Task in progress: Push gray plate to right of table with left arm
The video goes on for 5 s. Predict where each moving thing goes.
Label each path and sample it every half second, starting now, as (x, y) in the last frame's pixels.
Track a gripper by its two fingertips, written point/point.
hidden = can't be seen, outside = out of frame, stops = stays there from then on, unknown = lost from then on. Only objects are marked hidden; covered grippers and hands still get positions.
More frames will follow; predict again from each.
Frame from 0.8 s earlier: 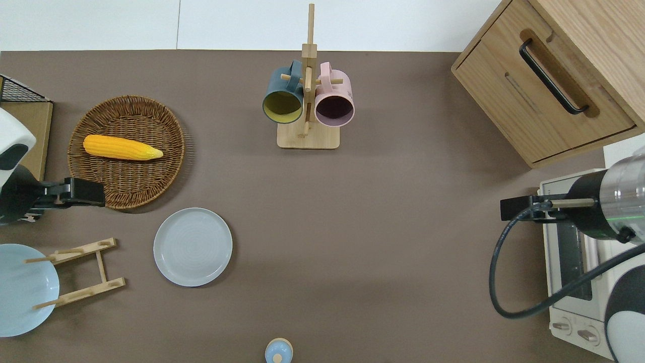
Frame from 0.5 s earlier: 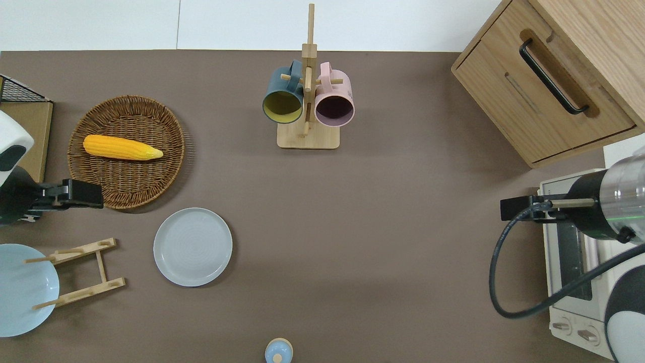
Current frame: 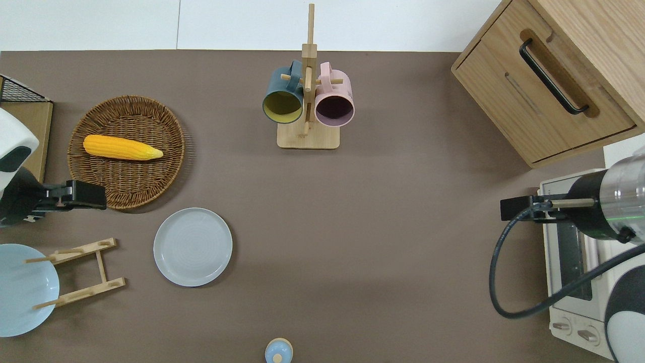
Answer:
robot's left gripper: (103, 204)/(46, 211) (103, 204)/(45, 211) (108, 209)/(52, 216) (129, 216)/(79, 223) (143, 223)/(99, 228) (153, 234)/(113, 239) (163, 240)/(125, 245) (164, 242)/(128, 247) (167, 249)/(141, 252) (162, 252)/(158, 253) (170, 252)/(168, 252)

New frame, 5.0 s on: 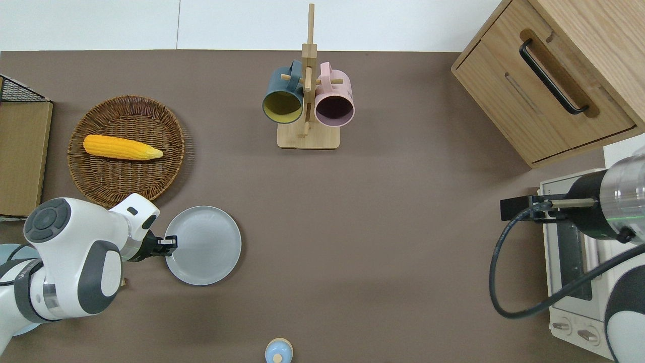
gray plate: (203, 245) (263, 248) (308, 253) (339, 257) (365, 258) (379, 258) stops
robot's left gripper: (170, 252)/(168, 252) (229, 256)/(228, 256) (275, 261)/(273, 261) (305, 264)/(304, 264) (339, 266)/(338, 266) (354, 265)/(338, 268) (353, 262)/(319, 272) (295, 240)/(258, 250) (194, 206)/(150, 216) (125, 193)/(72, 204) (109, 190)/(56, 203)

